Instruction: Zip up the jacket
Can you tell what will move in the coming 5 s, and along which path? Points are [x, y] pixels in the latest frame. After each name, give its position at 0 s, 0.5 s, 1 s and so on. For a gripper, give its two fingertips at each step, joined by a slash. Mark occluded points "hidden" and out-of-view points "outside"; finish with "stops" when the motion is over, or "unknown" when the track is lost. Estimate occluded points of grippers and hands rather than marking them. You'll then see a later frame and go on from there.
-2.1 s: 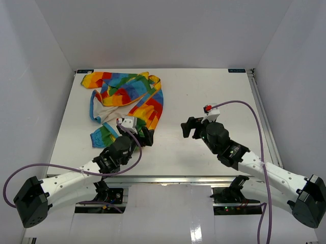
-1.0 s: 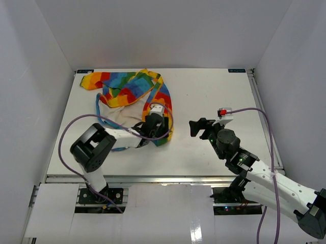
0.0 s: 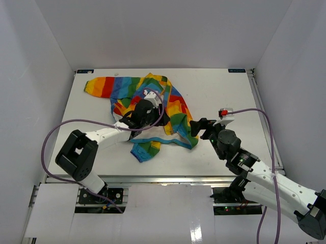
robot's left gripper: [161, 118]/[170, 119] [166, 128]/[174, 128] [174, 124]/[174, 124] [177, 123]/[177, 123] [179, 126]/[179, 126] [179, 122]/[179, 122] [177, 117]/[177, 117] [176, 118]/[176, 118] [175, 117]/[175, 117] [174, 117]/[174, 117] [173, 114]/[173, 114]
robot's right gripper: [191, 121]/[206, 121] [191, 122]/[206, 121] [189, 122]/[204, 121] [173, 127]/[187, 121] [179, 136]/[186, 131] [180, 133]/[185, 130] [175, 126]/[179, 125] [170, 124]/[174, 123] [169, 124]/[171, 123] [169, 124]/[169, 124] [168, 129]/[173, 128]

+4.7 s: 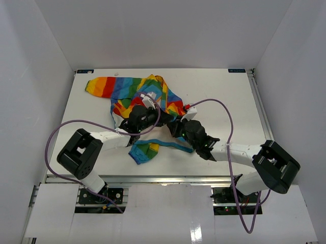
rainbow striped jacket: [146, 115] [145, 115] [144, 117] [143, 119] [142, 120] stops
robot's left gripper: [173, 116]/[173, 116] [172, 114]/[172, 114] [174, 120]/[174, 120] [177, 122]/[177, 122] [178, 124]/[178, 124] [178, 123]/[178, 123] [177, 121]/[178, 124] [166, 112]/[169, 116] [164, 125]/[166, 128] [170, 132]/[172, 135] [174, 131]/[174, 131]
robot's right gripper: [168, 124]/[168, 124] [172, 130]/[179, 127] [177, 127]/[184, 122] [174, 131]/[179, 126] [173, 130]/[176, 126] [172, 128]/[174, 125] [173, 127]/[173, 127] [174, 130]/[174, 130] stops

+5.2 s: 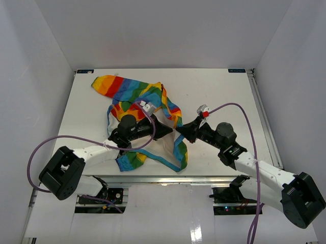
robot's left gripper: [172, 129]/[172, 129] [171, 127]/[174, 131] [173, 129]/[176, 132] [174, 130]/[174, 130] [173, 131]/[173, 131] [173, 132]/[173, 132] [174, 135]/[174, 135] [173, 134]/[173, 134] [173, 134]/[173, 134] stops

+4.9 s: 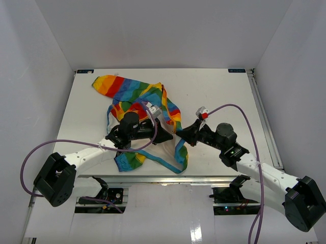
robot's left gripper: [172, 137]/[172, 137] [169, 135]/[173, 139] [168, 126]/[171, 130] [173, 128]/[174, 129] [174, 127]/[174, 127] [175, 128]/[175, 128] [170, 128]/[173, 133] [170, 131]/[173, 135] [172, 132]/[172, 132] [171, 132]/[171, 132] [168, 133]/[168, 133]

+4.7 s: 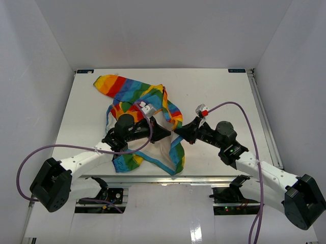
rainbow striped jacket: [141, 124] [141, 124] [141, 124] [142, 126] [143, 127] [144, 128] stops
robot's left gripper: [170, 132]/[170, 132] [168, 134]/[168, 134] [162, 128]/[165, 130] [119, 97]/[127, 95] [101, 116]/[106, 111] [119, 123]/[119, 123] [131, 135]/[133, 135] [121, 127]/[128, 126] [128, 137]/[136, 137] [130, 144]/[138, 143] [132, 150]/[140, 149]
robot's right gripper: [175, 129]/[175, 129] [175, 129]/[175, 129] [176, 130]/[176, 130] [178, 136]/[178, 136] [178, 138]/[178, 138] [179, 138]/[179, 138] [179, 137]/[179, 137] [180, 135]/[180, 135] stops

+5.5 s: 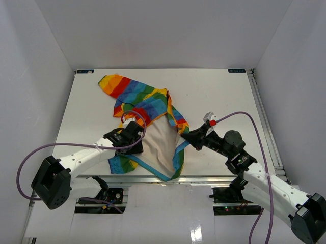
rainbow striped jacket: [146, 128] [146, 128] [146, 128] [147, 130] [147, 135] [147, 139] stops
robot's left gripper: [133, 151]/[141, 150] [137, 150]/[137, 150] [144, 141]/[144, 141] [153, 138]/[153, 138] [158, 140]/[158, 140] [160, 144]/[160, 144] [161, 145]/[161, 145] [162, 147]/[162, 147] [163, 149]/[163, 149] stops
robot's right gripper: [182, 134]/[182, 134] [182, 134]/[182, 134] [180, 136]/[180, 136] [177, 138]/[177, 138] [173, 143]/[173, 143] [171, 148]/[171, 148] stops

